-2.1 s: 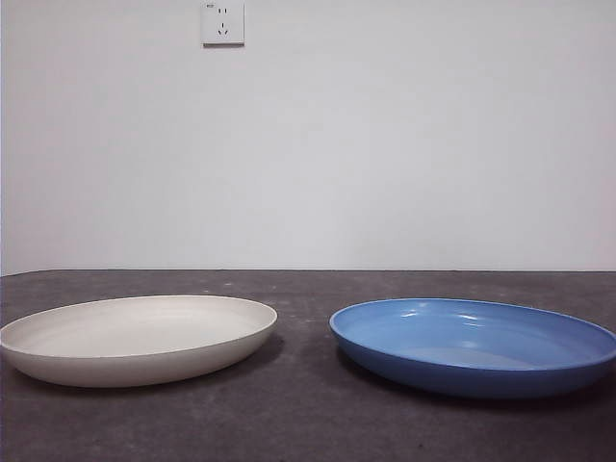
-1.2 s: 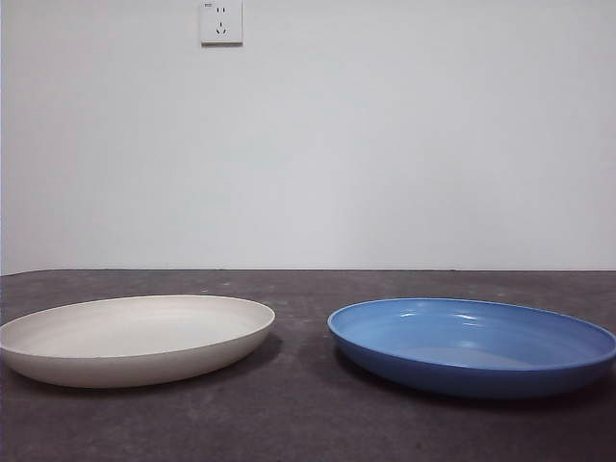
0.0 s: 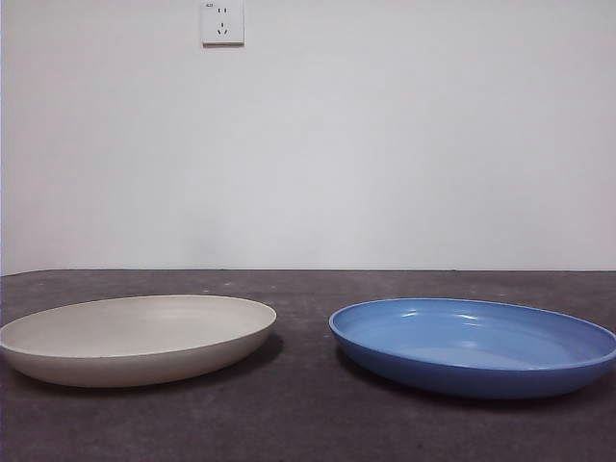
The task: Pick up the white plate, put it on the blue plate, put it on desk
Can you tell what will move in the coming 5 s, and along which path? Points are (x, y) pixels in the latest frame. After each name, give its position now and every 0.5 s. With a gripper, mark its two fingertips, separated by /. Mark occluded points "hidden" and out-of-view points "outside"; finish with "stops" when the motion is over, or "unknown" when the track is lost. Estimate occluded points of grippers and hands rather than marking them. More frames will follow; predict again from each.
left gripper: outside outside outside outside outside (96, 64)/(1, 128) (110, 178)/(4, 241) (110, 249)/(4, 306) (99, 289)/(10, 328) (87, 318)/(23, 329) (55, 342)/(34, 335)

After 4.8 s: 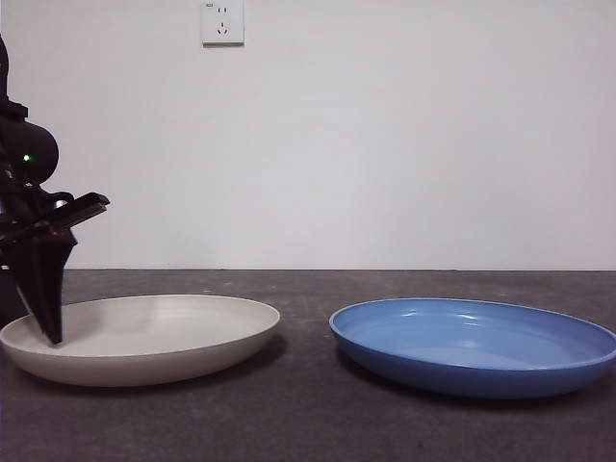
white plate: (140, 340) (143, 337) (163, 257) (256, 209) (359, 174) (440, 249) (476, 298) (479, 310) (481, 313) (469, 322) (459, 328)
left gripper: (57, 343)/(36, 336) (51, 339)/(31, 332) (71, 247)/(43, 243) (150, 189)/(121, 192) (245, 160)/(228, 173) (318, 229)/(303, 241) (352, 273)/(337, 284) (355, 283)/(340, 293) (359, 287)/(342, 296) (384, 282)/(328, 303) (404, 240)/(320, 279)

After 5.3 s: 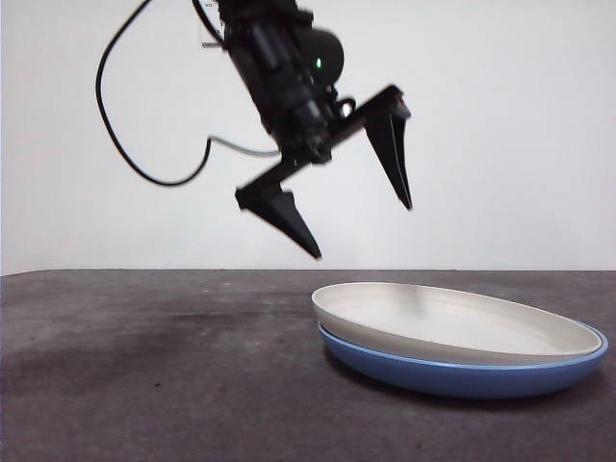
left gripper: (410, 209)/(320, 258) (394, 116)/(304, 164) (378, 0)/(287, 30) outside outside outside outside outside outside outside outside
right gripper: outside outside outside outside outside outside outside (530, 153)/(614, 196) (513, 246)/(606, 286) (499, 307)/(591, 343) (512, 318)/(579, 342)

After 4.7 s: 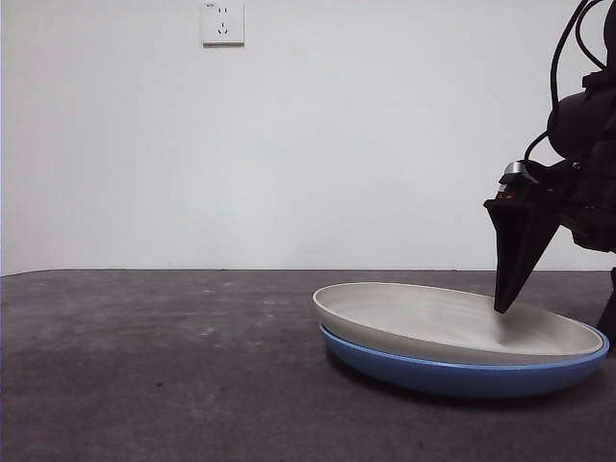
white plate: (456, 330) (456, 330) (454, 330) (443, 329) (444, 317) (401, 287) (345, 281) (318, 315) (309, 331) stops
blue plate: (464, 348) (464, 348) (462, 348) (451, 349) (452, 335) (409, 302) (351, 297) (326, 334) (315, 349) stops
right gripper: (500, 312)/(590, 346) (519, 322)/(572, 339) (531, 327)/(564, 337) (545, 335)/(560, 337) (546, 316)/(562, 316) (506, 283)/(523, 283) (453, 281)/(471, 281) (431, 317)/(447, 315) (420, 337)/(441, 338) (409, 320)/(455, 335) (415, 274)/(498, 305)

